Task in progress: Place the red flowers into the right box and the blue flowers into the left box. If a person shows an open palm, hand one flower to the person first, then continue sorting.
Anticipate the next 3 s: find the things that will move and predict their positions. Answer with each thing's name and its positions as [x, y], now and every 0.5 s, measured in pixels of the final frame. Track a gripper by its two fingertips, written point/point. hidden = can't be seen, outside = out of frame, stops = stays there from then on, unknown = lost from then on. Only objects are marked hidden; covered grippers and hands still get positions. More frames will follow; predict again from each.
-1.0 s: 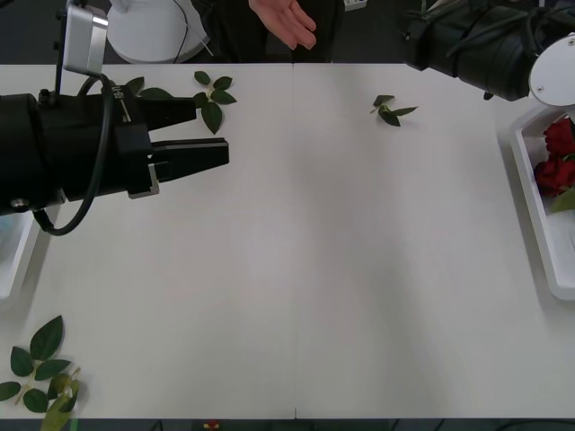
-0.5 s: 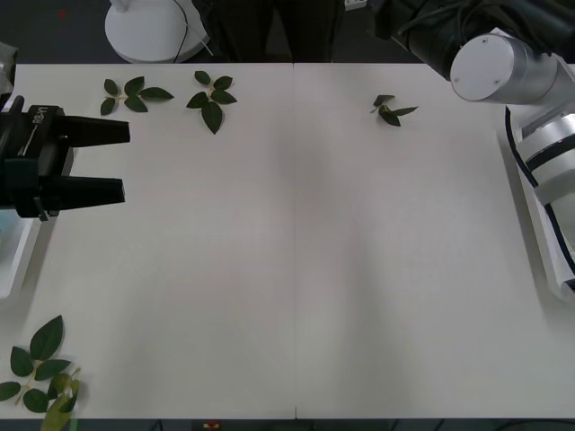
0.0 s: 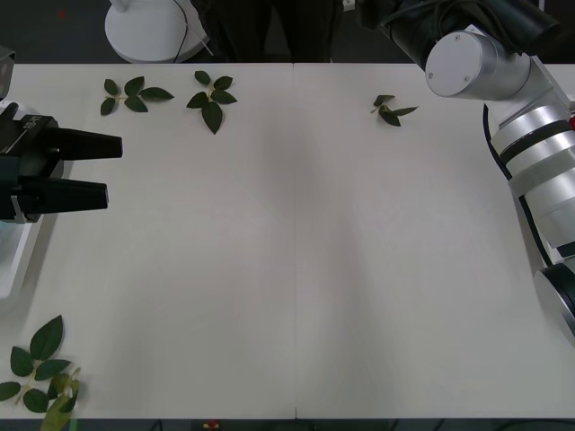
robot's right gripper: outside outside outside [337, 23]/outside [381, 48]/[409, 19] [445, 127]/[452, 76] [469, 177]/[468, 112]

